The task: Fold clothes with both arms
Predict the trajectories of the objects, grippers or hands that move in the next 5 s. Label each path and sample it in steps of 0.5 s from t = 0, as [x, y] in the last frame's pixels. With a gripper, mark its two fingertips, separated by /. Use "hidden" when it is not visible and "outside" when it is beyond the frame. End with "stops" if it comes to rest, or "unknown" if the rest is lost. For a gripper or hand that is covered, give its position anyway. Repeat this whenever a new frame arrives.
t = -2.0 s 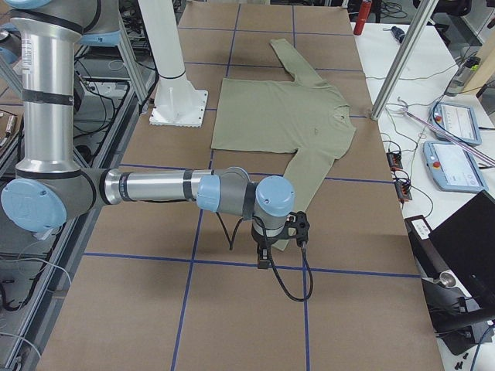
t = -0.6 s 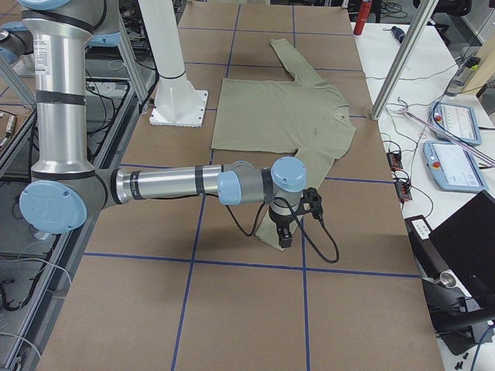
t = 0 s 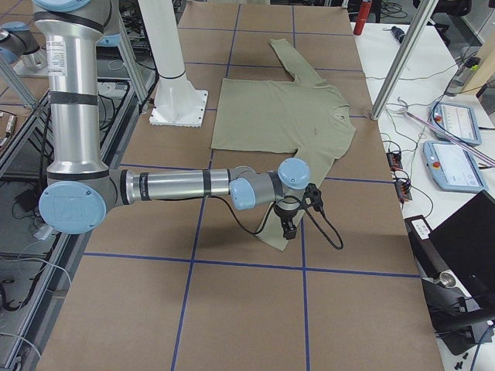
robot's right gripper: [278, 212]/[286, 235] [278, 226]/[286, 248] [277, 225]/[284, 247] [274, 229]/[280, 251] [271, 228]/[278, 249] [268, 232]/[275, 253] [268, 232]/[273, 252] [269, 237]/[272, 247] [271, 236]/[272, 240] [274, 226]/[275, 228] [290, 184]/[291, 185]

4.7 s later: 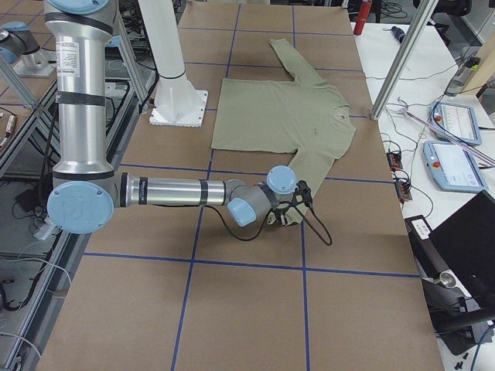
olive green long-sleeved shirt: [287, 126] [286, 122] [285, 118] [284, 115] stops
robot's right gripper: [277, 216]/[278, 217] [297, 162]/[297, 164] [305, 105]/[306, 106] [306, 69]/[307, 70] [296, 71]/[296, 72] [295, 73]/[295, 74] [300, 72]/[301, 73] [298, 72]/[299, 72] [296, 73]/[297, 75] [295, 57]/[299, 66] [293, 57]/[297, 69]

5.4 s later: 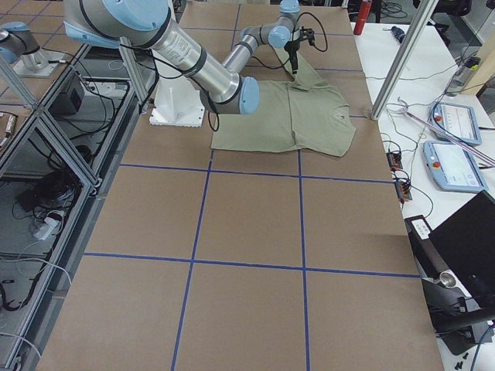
robot's left gripper: [295, 8]/[292, 14] [286, 19]/[287, 26] [280, 28]/[283, 34] [276, 35]/[280, 41] [276, 36]/[280, 43] [276, 37]/[280, 44] [276, 38]/[279, 44] [276, 38]/[279, 44] [276, 39]/[279, 45] stops
robot's right gripper: [292, 62]/[295, 73] [293, 82]/[294, 96] [296, 110]/[299, 125] [294, 119]/[298, 135] [294, 118]/[298, 133] stops

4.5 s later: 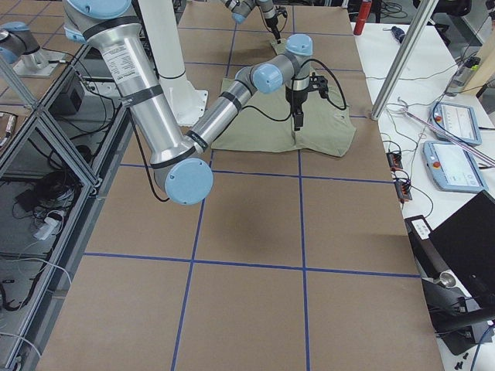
robot's left gripper: [276, 41]/[278, 45] [277, 43]/[278, 44] [278, 43]/[278, 43] [278, 43]/[278, 43] [289, 45]/[289, 46] [304, 52]/[304, 52] [317, 74]/[317, 74] [305, 97]/[306, 97] [288, 118]/[289, 118] [277, 126]/[282, 130] [280, 109]/[285, 114]
robot's right gripper: [293, 114]/[297, 130] [293, 114]/[297, 130] [293, 114]/[297, 130] [291, 117]/[295, 133] [286, 127]/[289, 144] [283, 143]/[286, 161] [280, 155]/[284, 174] [283, 159]/[286, 179] [285, 161]/[288, 181] [288, 158]/[292, 178] [287, 150]/[290, 169]

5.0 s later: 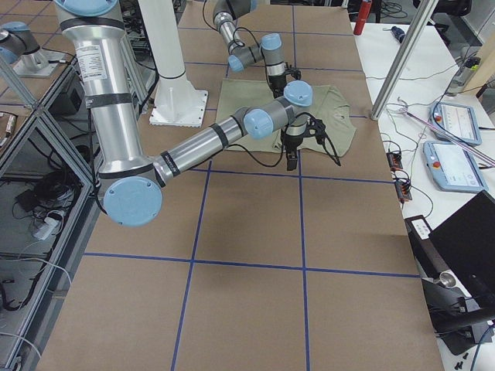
robot's left gripper: [280, 111]/[285, 117] [278, 82]/[279, 88] [270, 60]/[269, 67] [265, 52]/[263, 58] [265, 51]/[262, 57] [264, 51]/[262, 57] [264, 51]/[262, 57] [264, 51]/[262, 57] [264, 51]/[262, 57] [250, 62]/[250, 69] [230, 72]/[231, 80]
robot's right gripper: [288, 151]/[290, 171] [277, 139]/[278, 157] [255, 135]/[253, 152] [229, 131]/[225, 146] [220, 135]/[215, 149] [218, 138]/[214, 151] [218, 141]/[214, 153] [216, 145]/[214, 149] [215, 144]/[215, 145] [216, 134]/[216, 135] [219, 131]/[219, 132]

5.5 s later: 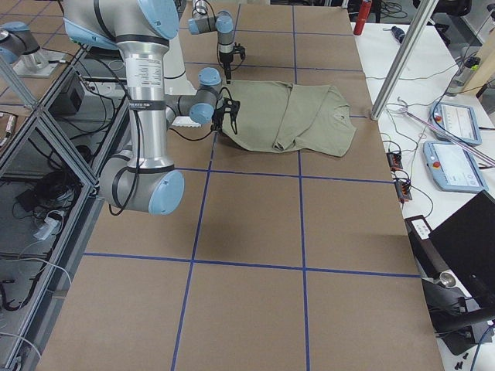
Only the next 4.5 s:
olive green long-sleeved shirt: [285, 117] [285, 117] [285, 117] [285, 117] [285, 117] [284, 116] [280, 114] [276, 112] [274, 114] [272, 115]
robot's left gripper: [227, 76]/[228, 85] [226, 77]/[227, 85] [224, 79]/[225, 86] [224, 80]/[225, 85] [224, 82]/[225, 84] [225, 82]/[225, 82] [223, 73]/[223, 74] [210, 66]/[210, 66] [197, 57]/[197, 57] [217, 53]/[217, 53]
robot's right gripper: [220, 130]/[220, 131] [221, 130]/[220, 131] [221, 129]/[221, 130] [222, 127]/[221, 128] [222, 128]/[222, 128] [222, 128]/[222, 129] [220, 126]/[220, 127] [203, 118]/[203, 119] [192, 109]/[191, 110] [218, 111]/[218, 112]

